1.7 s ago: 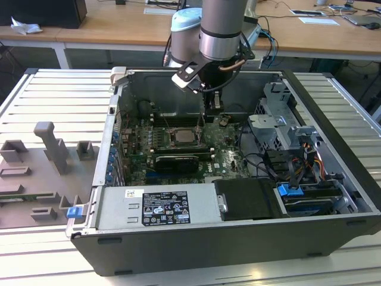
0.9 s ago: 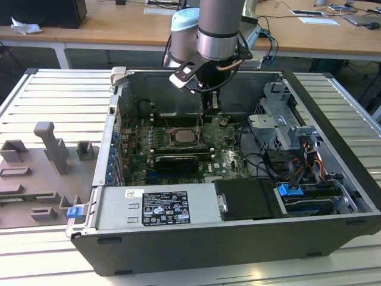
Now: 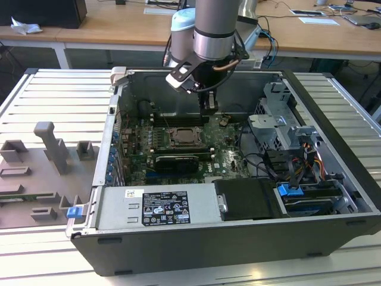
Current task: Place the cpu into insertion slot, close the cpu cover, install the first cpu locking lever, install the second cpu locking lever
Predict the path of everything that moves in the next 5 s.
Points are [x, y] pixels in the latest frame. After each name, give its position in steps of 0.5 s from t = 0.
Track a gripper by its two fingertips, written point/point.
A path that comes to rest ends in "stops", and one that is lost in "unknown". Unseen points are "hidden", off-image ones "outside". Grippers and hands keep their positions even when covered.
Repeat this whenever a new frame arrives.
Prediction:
gripper: [205, 123]/[205, 123] [203, 124]/[203, 124] [200, 124]/[200, 124] [198, 125]/[198, 125] [194, 125]/[194, 125] [184, 126]/[184, 126] [179, 126]/[179, 126] stops

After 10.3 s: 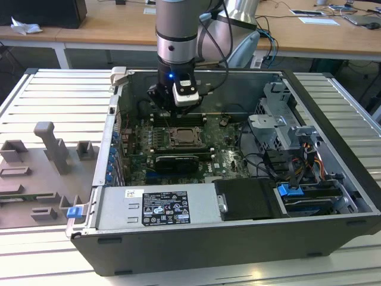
gripper: [175, 125]/[175, 125] [175, 125]/[175, 125] [175, 125]/[174, 125] [175, 126]/[174, 126] [174, 125]/[174, 125] [174, 122]/[174, 122] [170, 121]/[170, 121] [169, 121]/[169, 121] [169, 121]/[168, 121] [164, 121]/[164, 121] [159, 121]/[159, 121]

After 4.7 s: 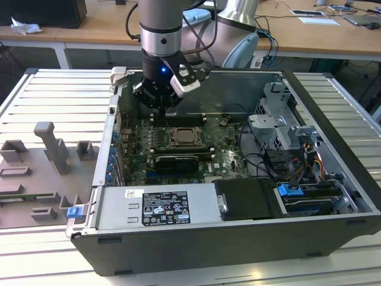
thin metal cpu locking lever: [166, 122] [170, 122] [173, 122] [177, 122] [181, 123] stops
gripper: [161, 121]/[161, 121] [158, 121]/[158, 121] [157, 119]/[157, 119] [156, 116]/[156, 116] [158, 115]/[158, 115] [162, 115]/[162, 115] [166, 116]/[165, 116] [167, 116]/[167, 116] [167, 115]/[167, 115] [169, 116]/[169, 116] [171, 118]/[171, 118]

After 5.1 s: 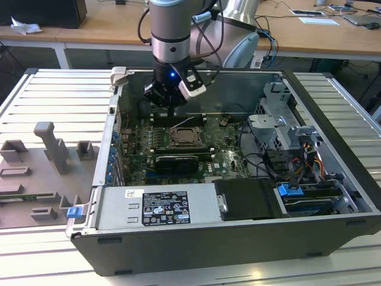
gripper: [172, 118]/[171, 118] [175, 120]/[175, 120] [179, 120]/[179, 120] [183, 120]/[183, 120] [185, 121]/[185, 121] [187, 122]/[187, 122] [189, 123]/[189, 123] [189, 125]/[189, 125] stops

